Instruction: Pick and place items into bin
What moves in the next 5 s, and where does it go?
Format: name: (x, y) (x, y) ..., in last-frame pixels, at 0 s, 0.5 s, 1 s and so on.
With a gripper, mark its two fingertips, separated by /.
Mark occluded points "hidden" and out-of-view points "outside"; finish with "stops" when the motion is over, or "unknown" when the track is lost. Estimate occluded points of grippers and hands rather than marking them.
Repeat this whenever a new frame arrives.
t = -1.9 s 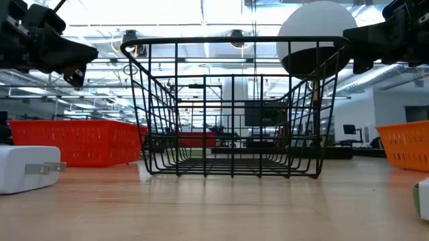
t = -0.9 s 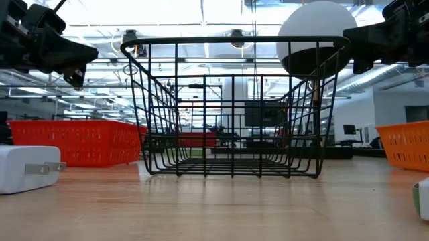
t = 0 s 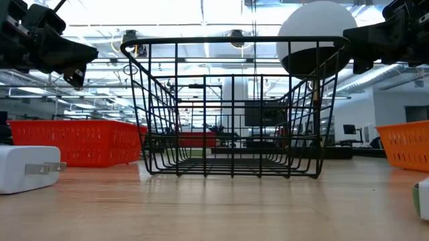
left gripper: (97, 54)/(97, 50) (97, 54)/(97, 50) (97, 54)/(97, 50) (97, 51)/(97, 47) (98, 37)/(97, 32) (92, 22)/(88, 17) (82, 6)/(74, 3) outside outside outside (0, 171)/(28, 164)
right gripper: (343, 31)/(344, 36) (343, 37)/(341, 45) (343, 42)/(338, 54) (341, 45)/(334, 58) (333, 34)/(331, 41) outside outside outside outside outside outside

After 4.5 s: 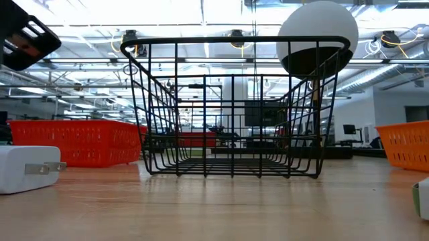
white wall charger: (25, 169) (25, 169) (25, 169) (35, 166) (17, 149) (8, 17) (77, 40) (185, 172) (230, 204) (235, 204) (235, 204)
black wire basket: (234, 110) (234, 110) (234, 110) (234, 110) (234, 110) (234, 110) (235, 110) (235, 110) (235, 110) (254, 109) (277, 107)
left gripper: outside (0, 171)/(28, 164) (0, 184)/(42, 175) (0, 179)/(35, 174) (0, 159)/(13, 154) (0, 30)/(20, 27) (98, 19)/(114, 39) outside outside outside outside

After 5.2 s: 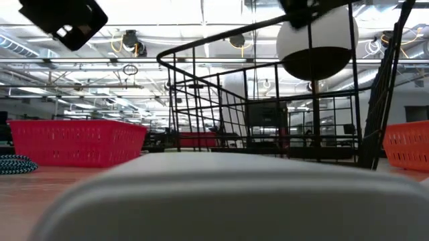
black wire basket: (287, 106) (288, 106) (300, 103) (306, 104) (313, 104) (305, 106) (287, 110) (270, 113) (267, 114) stops
left gripper: outside (178, 17)/(182, 9) (183, 86)/(191, 80) (179, 86)/(186, 81) (176, 86)/(182, 81) (168, 82)/(174, 78) (157, 75)/(165, 72) (146, 68)/(155, 66) outside outside outside
right gripper: (294, 28)/(300, 27) outside (398, 52)/(404, 53) (392, 74)/(398, 75) (386, 97)/(392, 97) outside outside outside outside outside outside

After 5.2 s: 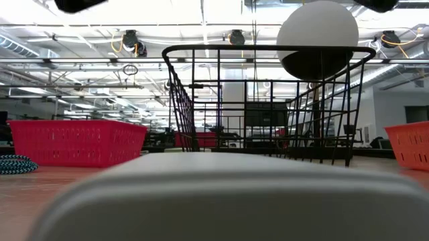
left gripper: outside outside outside outside outside (176, 21)/(179, 19) outside (131, 46)/(231, 9) (165, 70)/(263, 29) (198, 95)/(294, 48) (220, 103)/(306, 68)

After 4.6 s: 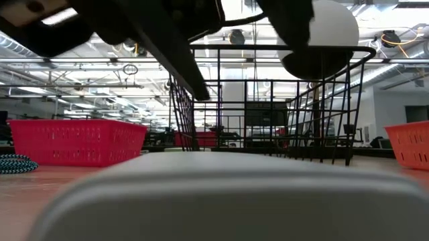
white wall charger: (235, 204) (235, 204) (235, 204) (235, 204) (235, 204) (235, 204) (223, 203) (207, 145) (212, 22) hidden (255, 35)
left gripper: (204, 100)/(300, 52) (224, 104)/(307, 72) (214, 107)/(306, 75) (167, 120)/(313, 78) (80, 187)/(331, 123) (25, 240)/(324, 179) (29, 232)/(284, 196) (84, 173)/(256, 148) (156, 60)/(239, 38) outside (243, 42)/(265, 27)

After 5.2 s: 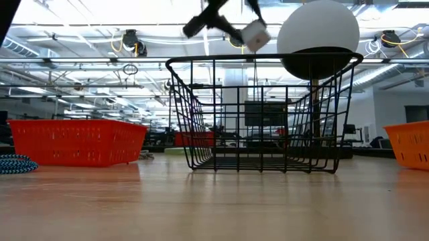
white wall charger: (255, 35) (244, 89) (248, 143) (256, 146) (243, 150) stops
black wire basket: (263, 116) (261, 115) (253, 112) (240, 103) (244, 108) stops
left gripper: (243, 42)/(265, 27) (233, 86)/(256, 74) (237, 111)/(254, 97) (246, 99)/(256, 89) (260, 34)/(268, 24) outside outside outside outside outside outside

